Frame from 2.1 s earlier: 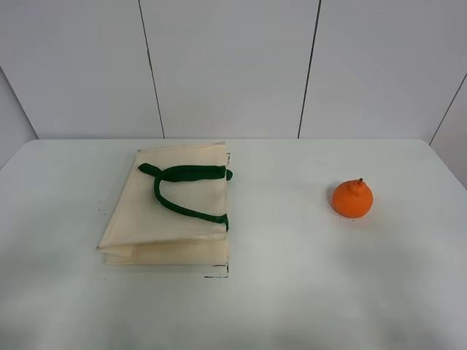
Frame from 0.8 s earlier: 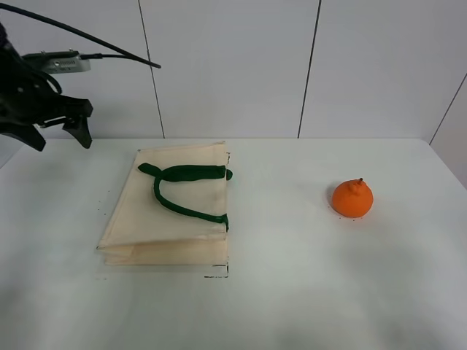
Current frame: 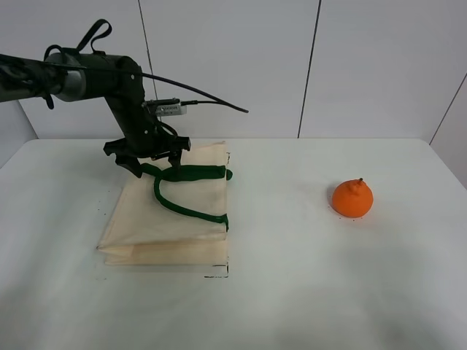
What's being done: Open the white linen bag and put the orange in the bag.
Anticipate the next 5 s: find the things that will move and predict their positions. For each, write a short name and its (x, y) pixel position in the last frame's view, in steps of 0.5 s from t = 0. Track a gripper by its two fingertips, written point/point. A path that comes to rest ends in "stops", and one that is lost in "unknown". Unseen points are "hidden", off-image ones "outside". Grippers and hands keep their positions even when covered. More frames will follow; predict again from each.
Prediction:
white linen bag with green handles: (170, 206) (170, 206) (170, 206) (170, 205) (169, 198) (170, 186) (174, 179) stops
orange: (352, 198) (352, 198) (352, 198) (352, 198) (352, 198) (352, 198) (352, 198) (352, 198) (352, 198) (352, 192) (336, 166)
left gripper: (139, 177)/(176, 171) (146, 197)/(177, 195) (158, 203)/(166, 203) (157, 184)/(164, 183) (152, 87)/(159, 88) (139, 54)/(146, 54) (134, 42)/(141, 42) stops
right gripper: outside outside outside outside outside outside (363, 162)/(417, 157) (337, 189)/(382, 183) (332, 200)/(374, 195) (341, 192)/(370, 187) (333, 165)/(350, 158)

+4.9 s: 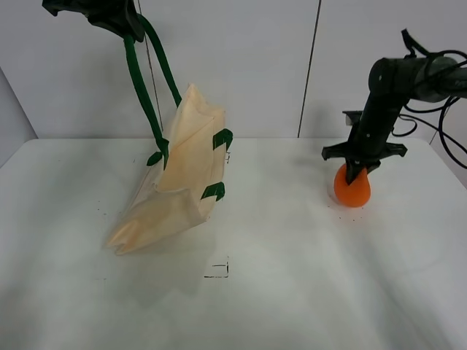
orange: (352, 185) (287, 104) (220, 130) (198, 144) (187, 156) (177, 175) (168, 191) stops
right gripper: (349, 184)/(365, 177) (284, 104)/(304, 97) (217, 130)/(235, 122) (195, 143)/(214, 139) (201, 144)/(224, 140) (234, 137)/(267, 132) (272, 130)/(314, 125) (337, 121)/(381, 122) (341, 126)/(387, 126) (394, 187)/(459, 184) outside

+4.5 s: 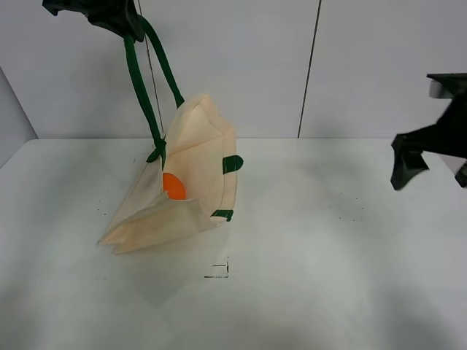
white linen bag with green handles: (177, 182) (177, 182) (177, 182) (177, 182) (180, 189) (180, 196) stops
left gripper: (136, 41)/(142, 42) (136, 41)/(142, 42) (136, 41)/(142, 42) (136, 41)/(142, 42) (140, 71)/(148, 72) (176, 140)/(183, 140) (147, 149)/(182, 150) (109, 149)/(147, 148) (71, 150)/(112, 147) (20, 191)/(65, 188) (0, 278)/(11, 275)

